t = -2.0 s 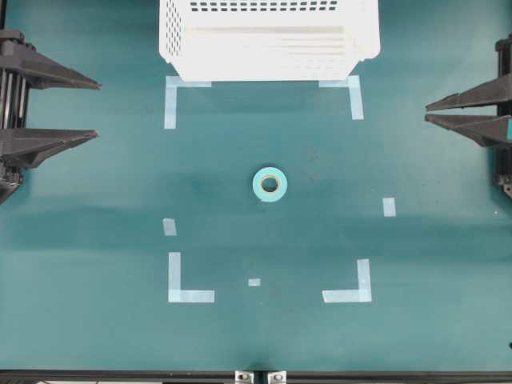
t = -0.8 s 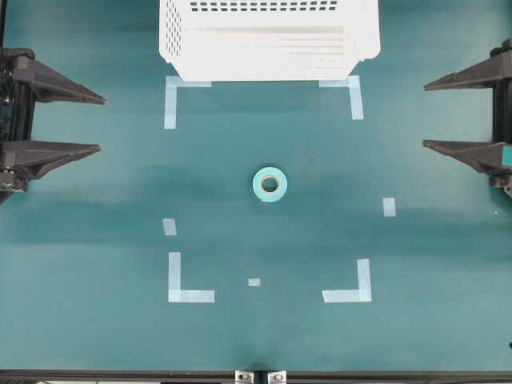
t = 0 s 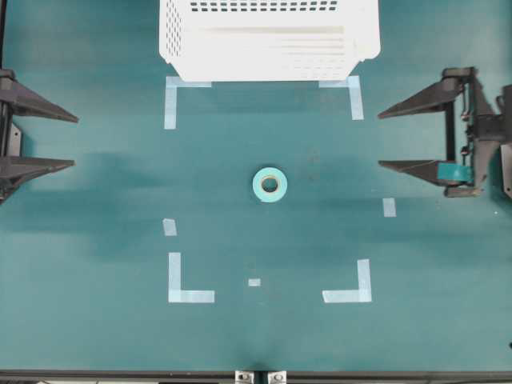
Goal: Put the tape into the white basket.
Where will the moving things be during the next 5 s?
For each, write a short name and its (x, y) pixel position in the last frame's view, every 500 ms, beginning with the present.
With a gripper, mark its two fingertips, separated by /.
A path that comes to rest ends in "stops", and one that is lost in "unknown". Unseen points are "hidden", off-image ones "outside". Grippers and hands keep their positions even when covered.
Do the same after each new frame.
teal tape roll: (270, 184) (270, 184) (270, 184) (270, 184) (270, 184) (270, 184) (270, 184) (270, 180) (270, 177) (270, 173) (269, 167)
right gripper: (378, 116)/(378, 163) (344, 128)/(344, 173) (320, 138)/(320, 181) (303, 146)/(303, 188) (286, 154)/(286, 196) (273, 160)/(273, 200) (263, 163)/(263, 202) (263, 160)/(263, 199) (263, 157)/(263, 196) (262, 153)/(262, 193) (260, 147)/(260, 189)

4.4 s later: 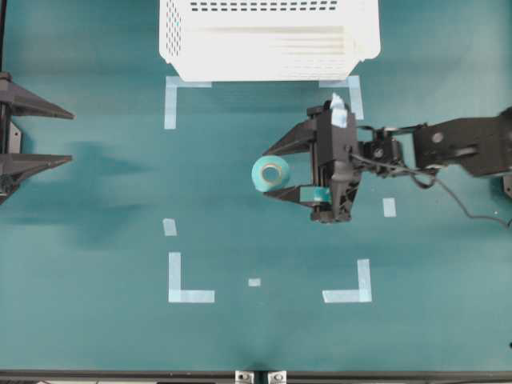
teal tape roll: (270, 174) (269, 168) (268, 163) (268, 133) (273, 81) (283, 35) (286, 21) (285, 20) (284, 34) (283, 48) (282, 54)
right gripper: (262, 154)/(262, 194) (260, 148)/(261, 189) (258, 142)/(259, 185) (260, 111)/(258, 155) (268, 59)/(261, 102) (281, 14)/(268, 53) (285, 1)/(270, 38) (285, 1)/(269, 35) (283, 3)/(268, 41) (281, 6)/(266, 46) (269, 38)/(258, 83)

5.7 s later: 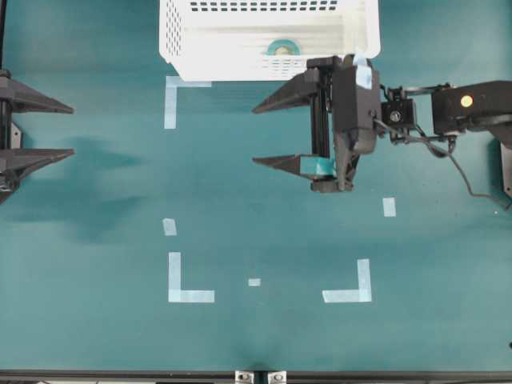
right gripper: (252, 111)/(252, 160) (258, 145)/(262, 193) (259, 155)/(262, 190) (264, 170)/(264, 174) (282, 165)/(283, 168) (329, 155)/(329, 158) (370, 144)/(370, 148) (411, 134)/(411, 138) (443, 126)/(443, 131) (442, 130)/(442, 135) (441, 135)/(441, 140)

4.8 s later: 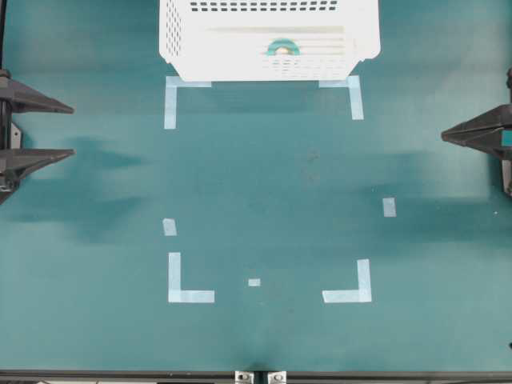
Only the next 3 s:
right gripper: (442, 134)/(442, 138) (441, 138)/(441, 142) (441, 138)/(441, 142) (440, 142)/(440, 146) (440, 147)/(440, 152) stops

